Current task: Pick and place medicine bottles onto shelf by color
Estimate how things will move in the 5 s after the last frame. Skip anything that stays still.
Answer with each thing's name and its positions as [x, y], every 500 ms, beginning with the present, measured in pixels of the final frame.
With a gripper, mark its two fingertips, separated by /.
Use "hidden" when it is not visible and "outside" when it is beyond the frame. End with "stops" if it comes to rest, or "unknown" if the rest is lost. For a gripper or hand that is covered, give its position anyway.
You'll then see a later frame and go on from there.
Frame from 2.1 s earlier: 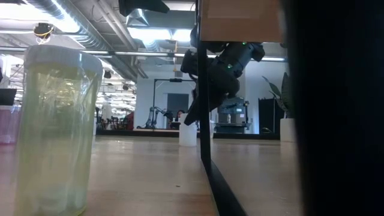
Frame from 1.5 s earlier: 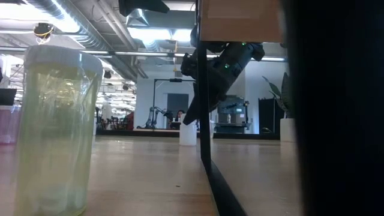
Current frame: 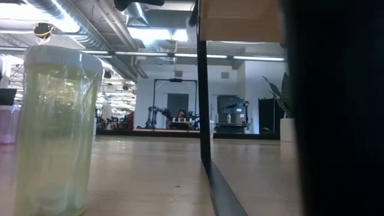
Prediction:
robot's left gripper: [163, 2]/outside [163, 2]/outside outside outside outside outside outside outside outside outside outside
robot's right gripper: [192, 24]/[193, 31] outside outside outside outside outside outside stops

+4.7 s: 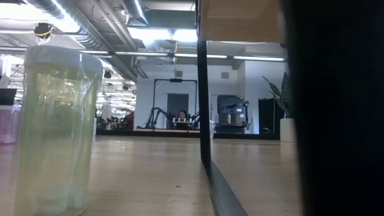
robot's left gripper: outside outside outside outside outside outside outside outside outside [86, 25]/[90, 2] [68, 34]/[83, 18]

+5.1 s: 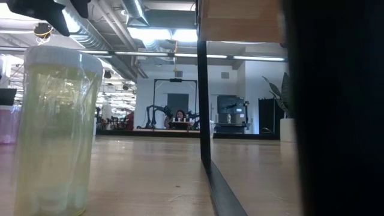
robot's left gripper: [67, 35]/[83, 18] [108, 53]/[124, 42] [119, 57]/[134, 47] [116, 56]/[132, 46] [70, 56]/[92, 50] [64, 61]/[84, 57] [56, 66]/[74, 65] [54, 69]/[66, 69] [50, 69]/[62, 69] [49, 73]/[60, 75] [39, 82]/[49, 89]
robot's right gripper: outside outside outside outside outside outside/[259, 1] stops

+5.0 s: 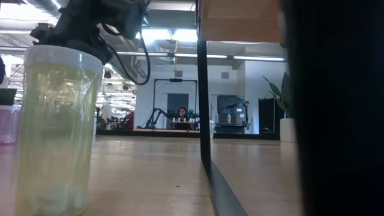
robot's left gripper: [39, 82]/[49, 89] [38, 93]/[45, 102] [76, 83]/[80, 74] [68, 34]/outside [31, 40]/outside [81, 9]/outside outside [85, 41]/outside [95, 60]/outside [93, 96]/[2, 48] [90, 97]/[27, 61]
robot's right gripper: outside/[259, 3] outside/[259, 2] outside/[259, 2] outside/[259, 2] outside outside stops

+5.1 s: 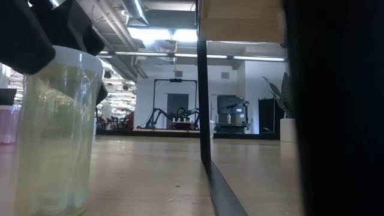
yellow pill bottle with white cap: [58, 132] [61, 132] [63, 103] [63, 36] [88, 4] [141, 23] [167, 52] [176, 76] [188, 96] [203, 107] [211, 108]
robot's left gripper: [90, 96]/[30, 63] [83, 91]/[47, 71] [78, 84]/[44, 59] outside outside [146, 14]/[148, 4] [173, 46]/[176, 41] [177, 68]/[181, 65] [189, 93]/[194, 91] [201, 98]/[206, 97] [210, 97]/[216, 96]
robot's right gripper: outside outside outside outside outside outside outside outside/[253, 3] outside/[251, 9] stops

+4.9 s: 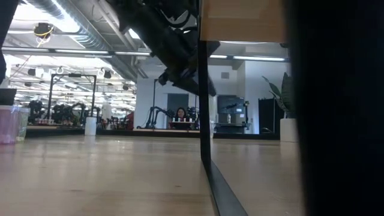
yellow pill bottle with white cap: [209, 107] [213, 114] [214, 122] [215, 128] [214, 130] stops
robot's left gripper: [209, 97]/[215, 95] [212, 106]/[218, 105] [214, 109]/[218, 109] [214, 119]/[218, 119] [214, 118]/[219, 118] [213, 119]/[219, 119] [213, 119]/[218, 119] [212, 119]/[219, 119] [213, 119]/[219, 119] [211, 119]/[218, 119] [213, 112]/[219, 111]

